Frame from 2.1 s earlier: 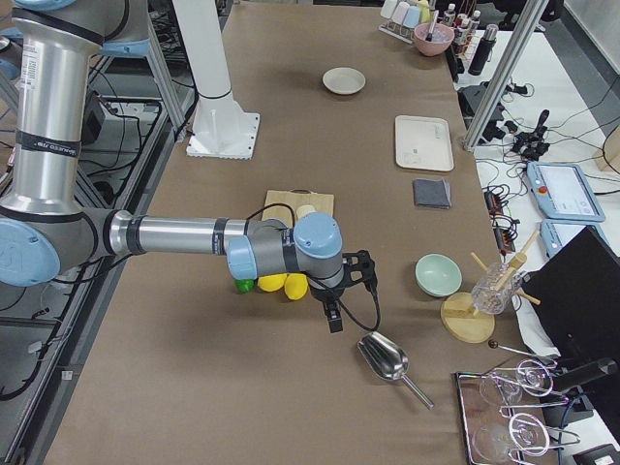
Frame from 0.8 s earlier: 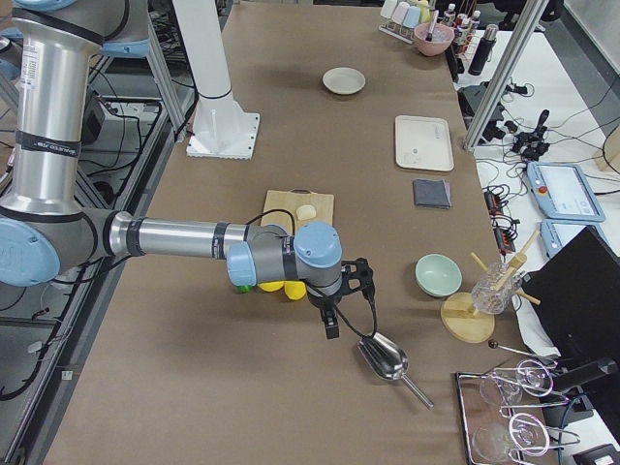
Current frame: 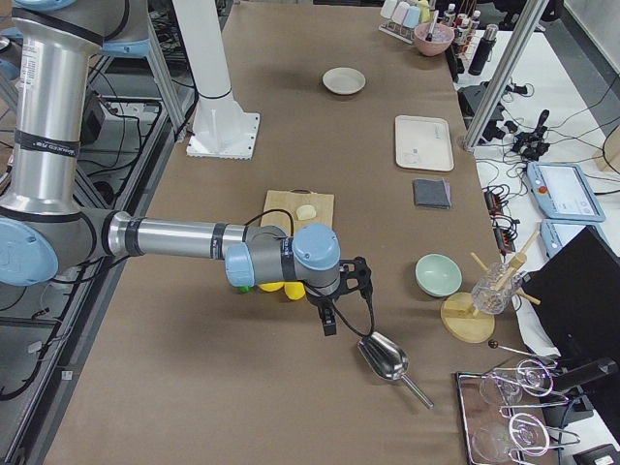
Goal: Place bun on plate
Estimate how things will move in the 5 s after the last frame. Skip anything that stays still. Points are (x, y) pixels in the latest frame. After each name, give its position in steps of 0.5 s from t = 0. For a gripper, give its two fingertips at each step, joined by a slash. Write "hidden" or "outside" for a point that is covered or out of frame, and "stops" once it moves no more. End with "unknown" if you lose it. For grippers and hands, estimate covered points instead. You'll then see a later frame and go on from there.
round cream plate: (344, 80) (344, 80) (344, 80) (344, 80) (344, 80) (344, 80) (344, 81) (345, 84) (346, 91) (346, 108) (340, 124)
robot's left gripper: outside outside outside (352, 4)/(349, 12) (353, 33)/(350, 41) (351, 55)/(348, 64) (347, 67)/(345, 74) (344, 73)/(344, 73) (348, 76)/(348, 77) (343, 99)/(343, 99) (333, 118)/(333, 119)
robot's right gripper: (323, 294)/(329, 328) (321, 293)/(328, 326) (322, 292)/(329, 325) (325, 287)/(333, 319) (325, 282)/(333, 312) (325, 281)/(334, 311) (326, 279)/(334, 310) (326, 278)/(334, 308) (338, 252)/(343, 281) (342, 206)/(345, 233) (329, 187)/(332, 211)

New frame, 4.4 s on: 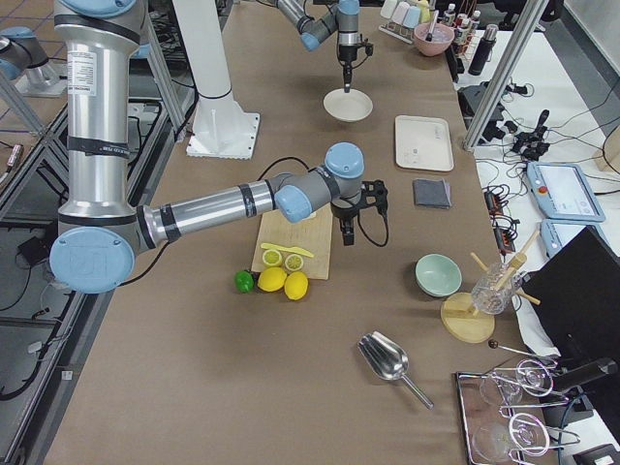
round cream plate: (348, 105) (342, 121) (335, 137) (334, 142) stops
pale bun: (306, 212) (306, 212) (306, 212) (309, 206) (312, 198) (316, 191) (327, 154) (331, 142) stops
robot's left gripper: (345, 94)/(345, 94) (334, 115)/(334, 116) (332, 126)/(332, 126) (331, 127)/(331, 128) (331, 122)/(332, 129) (335, 118)/(336, 124) (341, 95)/(342, 101) (344, 73)/(345, 79) (342, 67)/(343, 73) stops
robot's right gripper: (343, 214)/(347, 241) (333, 188)/(335, 213) (317, 190)/(321, 212) (308, 199)/(312, 219) (304, 206)/(306, 216) (311, 195)/(312, 199) (328, 152)/(328, 154) (335, 135)/(335, 137) (334, 143)/(335, 145) (330, 146)/(330, 147) (329, 143)/(329, 149)

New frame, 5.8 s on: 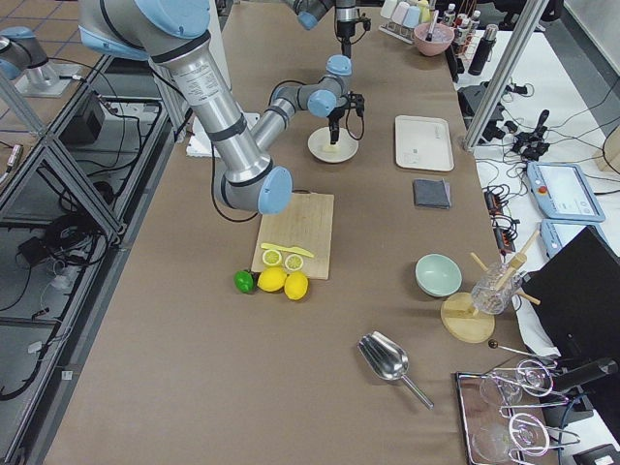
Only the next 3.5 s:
robot's left gripper: (344, 64)/(345, 70) (352, 40)/(352, 45) (353, 7)/(349, 16) outside/(338, 7) stops
robot's right gripper: (331, 127)/(333, 144) (347, 134)/(351, 153) (364, 197)/(374, 220) (357, 255)/(368, 282) (355, 264)/(365, 293) stops

